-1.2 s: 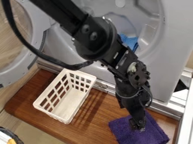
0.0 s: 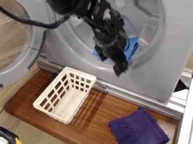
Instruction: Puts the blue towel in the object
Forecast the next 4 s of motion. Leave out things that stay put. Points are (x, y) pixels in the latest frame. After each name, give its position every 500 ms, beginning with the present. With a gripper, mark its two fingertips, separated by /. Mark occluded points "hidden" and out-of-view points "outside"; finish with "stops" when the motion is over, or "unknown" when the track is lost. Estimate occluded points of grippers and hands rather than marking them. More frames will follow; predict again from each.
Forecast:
blue towel: (119, 49) (119, 49) (119, 50) (119, 50) (119, 49) (118, 51) (108, 52) (86, 75) (71, 96)
black robot gripper: (103, 60)/(118, 75) (101, 47)/(115, 59) (101, 50)/(113, 59) (107, 52)/(113, 58) (111, 54)/(113, 57) (107, 53)/(110, 56) (95, 53)/(98, 55) (75, 76)/(78, 78) (60, 97)/(62, 100)

